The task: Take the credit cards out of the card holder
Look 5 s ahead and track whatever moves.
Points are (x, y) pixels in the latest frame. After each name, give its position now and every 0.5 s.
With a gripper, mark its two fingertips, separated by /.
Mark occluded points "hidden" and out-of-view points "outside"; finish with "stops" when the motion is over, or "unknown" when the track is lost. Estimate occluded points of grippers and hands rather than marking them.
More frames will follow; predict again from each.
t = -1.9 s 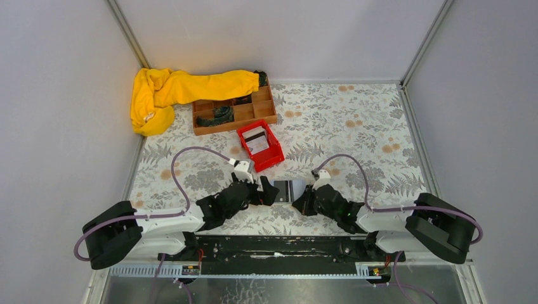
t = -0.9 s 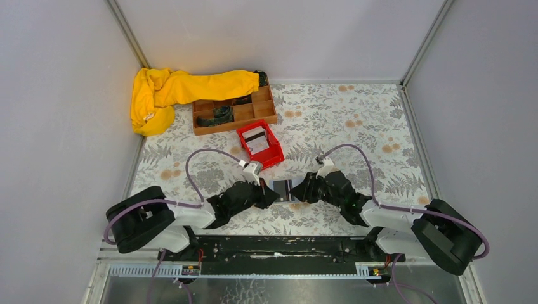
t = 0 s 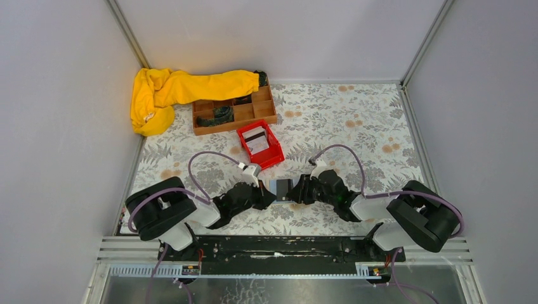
black credit card: (284, 190) (281, 187) (283, 186) (292, 177) (284, 187) (281, 197) (282, 199) (281, 198) (280, 197) (278, 192) (269, 163)
robot's left gripper: (276, 196)/(276, 196) (276, 196)/(276, 196) (277, 196)/(277, 196) (275, 189)/(282, 191) (275, 166)/(288, 174) (274, 180)/(278, 185) (279, 194)/(279, 194) (280, 195)/(280, 195) (278, 193)/(278, 193) (277, 190)/(277, 190) (250, 169)/(263, 181)
robot's right gripper: (287, 194)/(292, 193) (287, 190)/(287, 190) (289, 188)/(289, 188) (298, 180)/(298, 180) (291, 187)/(291, 187) (290, 198)/(290, 198) (290, 198)/(290, 198) (290, 199)/(290, 196) (290, 198)/(290, 196) (290, 196)/(290, 196) (280, 165)/(280, 165)

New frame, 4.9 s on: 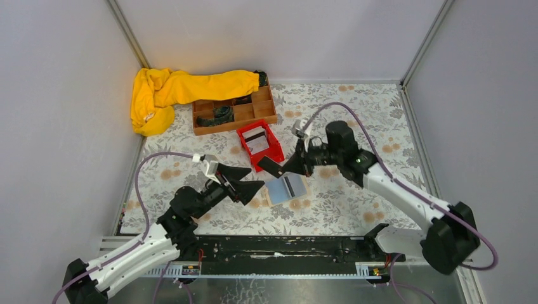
black credit card: (271, 166) (260, 140) (271, 159) (275, 186) (280, 190) (281, 192) (282, 193) (279, 189) (272, 173) (265, 144) (262, 137)
robot's left gripper: (252, 170)/(264, 183) (239, 170)/(253, 178) (239, 154)/(259, 163) (266, 156)/(278, 174) (279, 181)/(285, 197) (282, 187)/(284, 195) (282, 188)/(283, 192) (283, 192)/(283, 192) (272, 167)/(272, 167) (266, 137)/(266, 137) (261, 130)/(261, 130)
robot's right gripper: (282, 169)/(282, 169) (268, 138)/(268, 138) (282, 155)/(282, 155) (283, 184)/(283, 184) (290, 188)/(290, 188) (291, 189)/(291, 189) (290, 191)/(290, 191) (291, 194)/(290, 181) (295, 157)/(306, 145) (290, 169)/(300, 159) (289, 169)/(299, 159)

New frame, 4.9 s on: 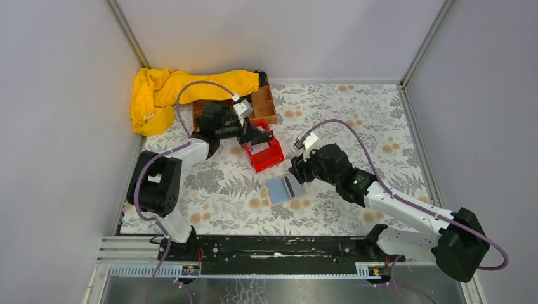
black credit card: (262, 138) (261, 136) (261, 139) (263, 148) (266, 155) stops
robot's left gripper: (262, 131)/(262, 131) (261, 129)/(261, 129) (259, 128)/(259, 128) (255, 124)/(260, 129) (275, 127)/(281, 134) (277, 173)/(296, 186) (274, 185)/(291, 190) (283, 190)/(298, 190) (286, 188)/(300, 186) (285, 189)/(294, 187) (285, 191)/(286, 191)
robot's right gripper: (289, 169)/(299, 159) (289, 168)/(299, 158) (289, 168)/(299, 158) (289, 168)/(299, 158) (302, 160)/(308, 157) (308, 172)/(308, 172) (306, 176)/(306, 176) (304, 179)/(304, 179) (302, 183)/(302, 183) (299, 183)/(299, 183) (298, 183)/(298, 183)

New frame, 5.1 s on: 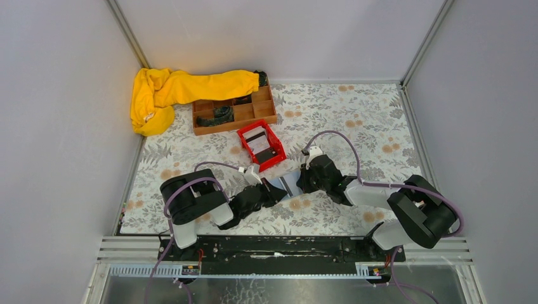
white credit card with black stripe: (290, 185) (288, 185) (281, 188) (282, 187) (283, 185) (280, 186) stops
robot's left gripper: (285, 191)/(286, 191) (283, 192)/(283, 192) (277, 195)/(277, 195) (277, 190)/(277, 190) (281, 188)/(281, 188) (279, 183)/(280, 183) (273, 185)/(283, 186) (263, 194)/(277, 195) (267, 194)/(280, 195) (272, 197)/(278, 197) (271, 196)/(277, 195)
robot's right gripper: (298, 183)/(298, 183) (299, 181)/(299, 181) (302, 178)/(302, 178) (304, 179)/(304, 179) (305, 181)/(305, 181) (298, 174)/(306, 170) (296, 177)/(296, 177) (284, 181)/(284, 181) stops

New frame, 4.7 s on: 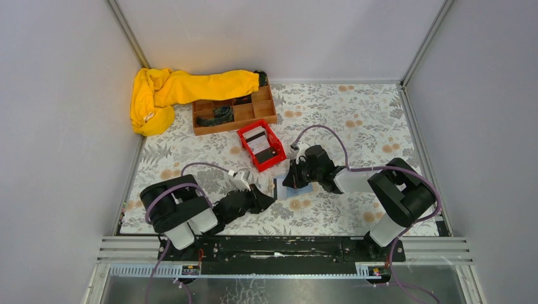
robot's left gripper: (272, 198)/(274, 198) (271, 195)/(278, 192) (273, 196)/(273, 196) (273, 195)/(273, 195) (276, 189)/(276, 189) (275, 189)/(275, 189) (280, 193)/(280, 193) (281, 196)/(281, 196) (280, 196)/(280, 196) (275, 190)/(278, 193) (269, 181)/(273, 190)
robot's right gripper: (283, 183)/(283, 183) (283, 183)/(283, 183) (283, 183)/(283, 183) (288, 180)/(291, 179) (291, 170)/(296, 165) (291, 173)/(294, 168) (290, 168)/(292, 163) (288, 180)/(288, 175) (287, 182)/(287, 181) (287, 181)/(287, 181) (283, 171)/(283, 171)

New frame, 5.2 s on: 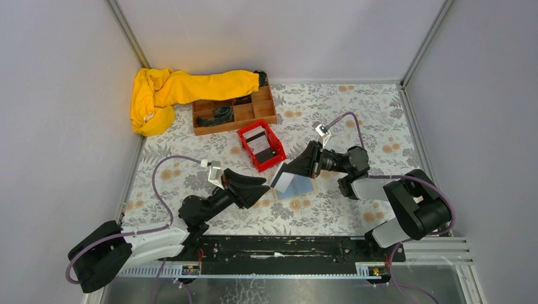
white credit card with black stripe: (282, 177) (281, 176) (282, 177) (283, 178) (282, 175) (276, 153) (268, 140) (262, 143) (262, 150) (265, 155) (265, 155)
robot's left gripper: (266, 179)/(269, 186) (268, 183)/(271, 187) (270, 182)/(274, 188) (273, 181)/(276, 186) (275, 183)/(275, 183) (265, 157)/(265, 157) (263, 131)/(263, 131) (252, 140)/(252, 140) (251, 139)/(253, 141) (252, 136)/(255, 139) (280, 170)/(284, 174)
robot's right gripper: (283, 170)/(283, 170) (283, 168)/(283, 168) (284, 169)/(284, 169) (284, 170)/(284, 170) (284, 170)/(284, 170) (294, 163)/(293, 158) (299, 158)/(299, 154) (298, 159)/(298, 156) (298, 158)/(299, 156) (298, 159)/(299, 157) (313, 156)/(316, 156)

